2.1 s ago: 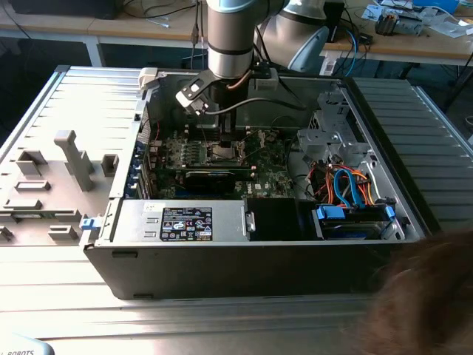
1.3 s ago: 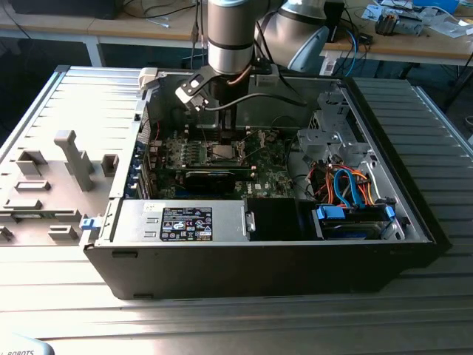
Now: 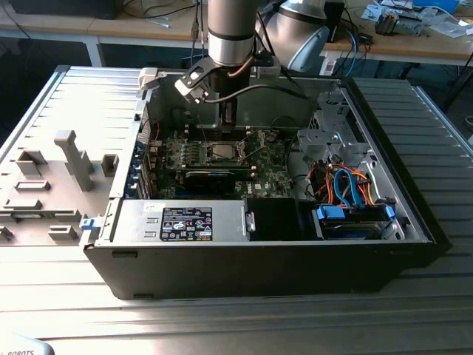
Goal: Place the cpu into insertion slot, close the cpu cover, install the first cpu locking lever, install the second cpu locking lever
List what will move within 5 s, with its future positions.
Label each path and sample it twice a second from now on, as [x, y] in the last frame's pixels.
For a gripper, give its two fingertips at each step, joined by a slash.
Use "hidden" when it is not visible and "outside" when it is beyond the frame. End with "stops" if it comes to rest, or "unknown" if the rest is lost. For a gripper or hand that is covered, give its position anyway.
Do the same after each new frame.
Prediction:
gripper: [226, 139]/[226, 139] [226, 134]/[226, 134] [227, 132]/[227, 132] [227, 130]/[227, 129] [227, 129]/[227, 129] [227, 130]/[227, 129] [228, 130]/[228, 130] [231, 130]/[231, 130] [234, 130]/[234, 130] [236, 130]/[236, 130] [238, 130]/[238, 130]

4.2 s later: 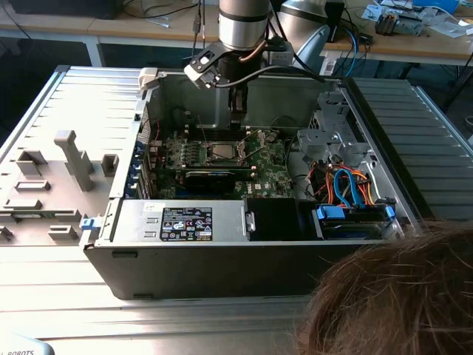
gripper: [235, 130]/[235, 130] [237, 130]/[237, 130] [239, 131]/[239, 130] [244, 131]/[244, 131] [246, 131]/[246, 131] [248, 131]/[248, 131] [249, 131]/[249, 131] [251, 131]/[251, 131] [253, 131]/[253, 131] [255, 131]/[255, 131] [258, 131]/[258, 131]

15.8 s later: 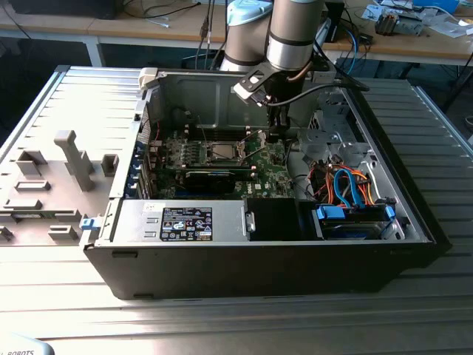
metal CPU socket cover: [252, 145] [251, 145] [250, 144] [249, 144] [248, 143] [248, 143] [247, 143] [246, 142] stops
gripper: [272, 141]/[272, 141] [270, 142]/[270, 141] [266, 142]/[266, 141] [265, 142]/[265, 141] [263, 142]/[263, 141] [262, 142]/[262, 141] [261, 142]/[261, 141] [260, 142]/[260, 141] [258, 141]/[258, 141] [255, 141]/[255, 141] [254, 141]/[254, 141]

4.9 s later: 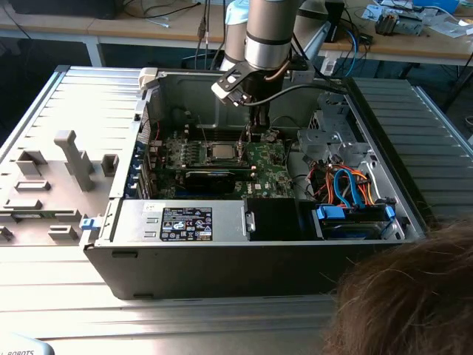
metal CPU socket cover: [242, 142] [240, 142] [238, 143] [236, 143] [234, 143] [231, 145] [228, 148] [225, 150] stops
gripper: [254, 141]/[254, 141] [252, 141]/[252, 141] [250, 141]/[250, 141] [248, 141]/[248, 141] [246, 141]/[246, 141] [244, 141]/[244, 141] [241, 142]/[241, 142] [237, 143]/[237, 143] [232, 143]/[232, 143] [228, 143]/[228, 143] [226, 143]/[226, 143]

